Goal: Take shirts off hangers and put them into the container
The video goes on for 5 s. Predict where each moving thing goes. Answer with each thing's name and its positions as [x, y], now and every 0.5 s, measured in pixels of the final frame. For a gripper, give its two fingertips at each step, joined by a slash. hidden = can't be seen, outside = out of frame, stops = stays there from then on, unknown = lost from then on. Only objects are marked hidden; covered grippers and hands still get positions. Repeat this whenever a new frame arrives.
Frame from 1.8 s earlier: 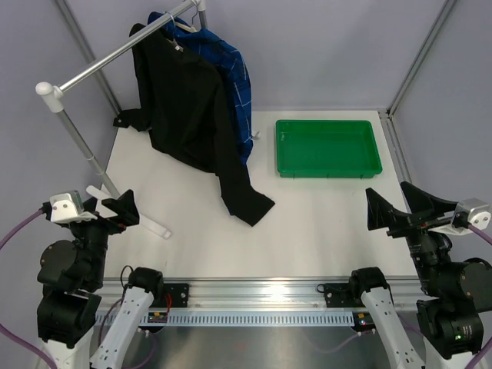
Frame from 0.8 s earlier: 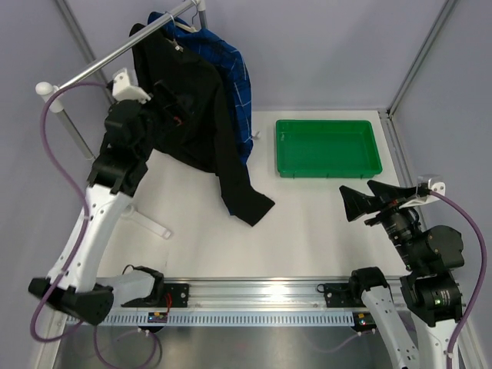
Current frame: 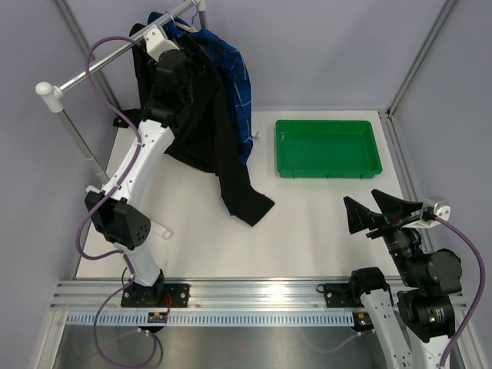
black button-up shirt: [191, 123] [188, 125] [187, 129] [187, 134] [184, 137] [177, 143] [176, 158] [177, 171] [189, 186] [214, 209] [224, 218]
grey hanger with metal hook: hidden hidden hidden hidden [153, 50] [144, 68] [144, 87] [159, 109] [188, 137] [227, 166] [243, 181]
robot's left gripper: [180, 63]/[201, 47] [184, 58]/[191, 52] [174, 64]/[176, 62] [162, 61]/[164, 60] [158, 57]/[160, 56] [149, 66]/[151, 65] [144, 95]/[147, 94] [143, 118]/[146, 119] [162, 150]/[164, 151] [212, 178]/[213, 180] [225, 186]/[225, 187]
robot's right gripper: [347, 196]/[374, 189] [351, 197]/[377, 191] [351, 199]/[378, 192] [353, 200]/[379, 192] [352, 200]/[379, 193] [352, 200]/[379, 193] [353, 201]/[379, 193] [351, 198]/[378, 191] [345, 185]/[372, 179] [318, 171]/[342, 167] [278, 181]/[299, 171]

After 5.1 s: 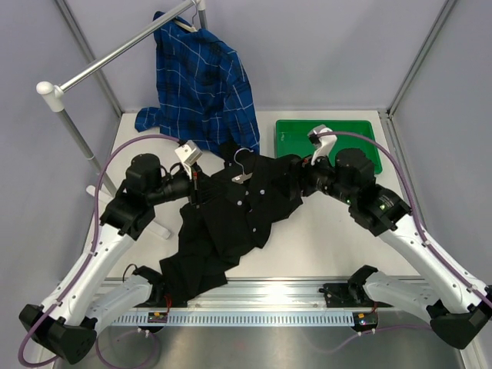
grey hanger with metal hook: [244, 181] [244, 181] [244, 181] [245, 181] [247, 180] [249, 177] [252, 174] [257, 173] [262, 173] stops
robot's left gripper: [225, 187]/[226, 188] [224, 188]/[225, 189] [222, 187]/[223, 188] [218, 182]/[226, 190] [195, 159]/[214, 166] [213, 172]/[231, 171] [220, 168]/[225, 167] [216, 164]/[216, 164] [201, 171]/[201, 171] [203, 181]/[203, 181] [205, 181]/[205, 181]
robot's right gripper: [273, 180]/[293, 170] [236, 177]/[254, 164] [232, 175]/[240, 170] [241, 171]/[241, 171] [247, 169]/[247, 169] [249, 166]/[249, 166] [249, 165]/[249, 165] [254, 167]/[254, 167] [266, 160]/[266, 160] stops

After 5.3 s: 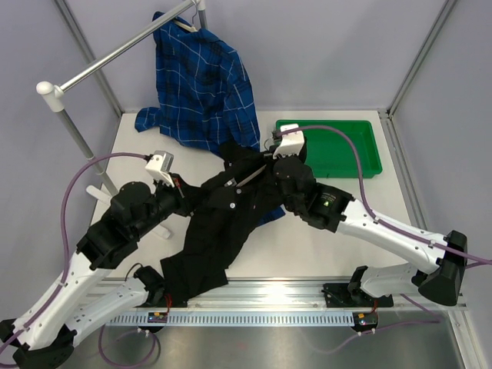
black button-up shirt: [228, 215] [231, 213] [232, 212] [233, 212] [233, 213] [233, 215] [235, 216] [237, 217] stops
grey hanger with metal hook: [261, 168] [265, 168] [266, 168] [266, 168] [265, 168] [266, 167] [267, 165] [264, 171] [257, 182] [255, 183] [252, 184]
robot's left gripper: [206, 190]/[206, 190] [195, 186]/[212, 190] [206, 172]/[225, 176] [224, 178]/[239, 181] [228, 191]/[241, 196] [224, 204]/[236, 210] [228, 206]/[241, 213] [211, 191]/[228, 201] [232, 189]/[248, 198] [240, 196]/[241, 197] [230, 199]/[231, 199]
robot's right gripper: [271, 154]/[271, 154] [279, 153]/[279, 153] [277, 154]/[277, 154] [276, 154]/[276, 154] [276, 155]/[276, 155] [275, 154]/[275, 154] [276, 145]/[276, 145] [273, 155]/[273, 155] [260, 162]/[260, 162] [257, 162]/[257, 162] [248, 170]/[267, 161]

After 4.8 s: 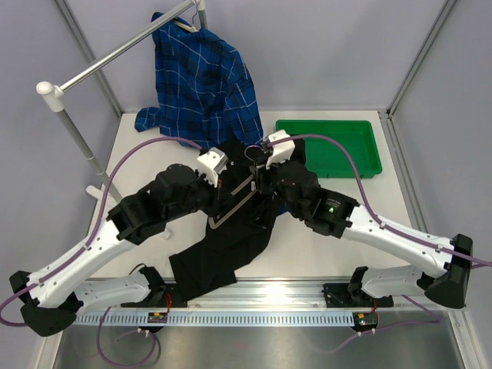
grey hanger with metal hook: [253, 184] [251, 186] [246, 188] [240, 193] [229, 201] [217, 207] [190, 177] [172, 139] [150, 104] [127, 85] [121, 81]
robot's left gripper: [234, 197]/[234, 197] [225, 205]/[226, 205] [221, 206]/[222, 207] [218, 210]/[219, 210] [207, 219]/[207, 219] [191, 227]/[192, 227] [172, 201]/[173, 201] [170, 163]/[170, 163] [155, 129]/[155, 129] [147, 110]/[147, 110] [140, 102]/[140, 102]
robot's right gripper: [252, 166]/[259, 163] [258, 172]/[284, 162] [254, 185]/[278, 174] [270, 169]/[270, 169] [289, 158]/[289, 158] [294, 160]/[294, 160] [284, 180]/[284, 180] [241, 232]/[241, 232] [229, 252]/[247, 230] [247, 236]/[268, 213] [253, 233]/[274, 211]

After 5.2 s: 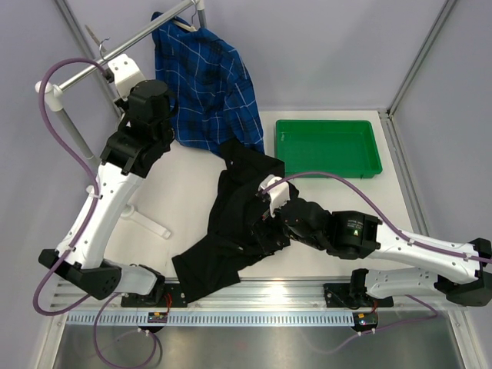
black button-up shirt: [239, 221] [239, 221] [239, 221] [239, 221] [239, 221] [238, 222] [229, 222] [234, 221] [275, 183] [314, 147] [331, 134]
grey hanger with metal hook: [118, 78] [122, 83] [125, 90] [129, 93] [133, 93] [131, 90] stops
robot's left gripper: [138, 99]/[139, 99] [142, 103]/[143, 103] [133, 118]/[158, 103] [124, 121]/[157, 106] [135, 165]/[167, 165] [157, 196]/[185, 202] stops
robot's right gripper: [252, 234]/[274, 211] [252, 234]/[274, 212] [250, 234]/[272, 212] [247, 233]/[268, 211] [248, 226]/[272, 211] [241, 230]/[264, 220] [235, 233]/[248, 228] [249, 228]/[249, 228] [287, 167]/[287, 167] [349, 120]/[349, 120] [345, 104]/[345, 104]

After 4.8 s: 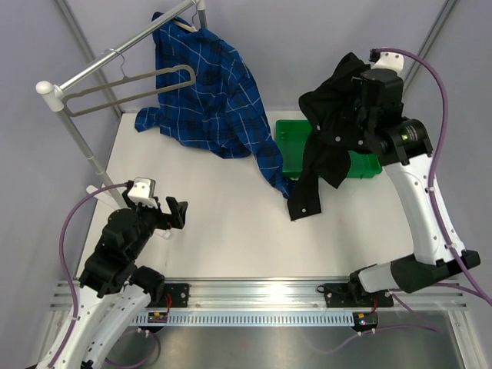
black button-up shirt: [334, 127] [324, 150] [324, 159] [324, 161] [324, 161] [324, 161] [325, 161] [332, 155] [328, 147] stops
robot's right gripper: [353, 101]/[353, 101] [342, 120]/[342, 120] [338, 147]/[338, 147] [334, 146]/[345, 153] [320, 137]/[344, 145] [278, 185]/[301, 187] [280, 188]/[293, 189] [296, 178]/[296, 178] [314, 139]/[314, 139] [303, 140]/[303, 140] [295, 147]/[306, 149]

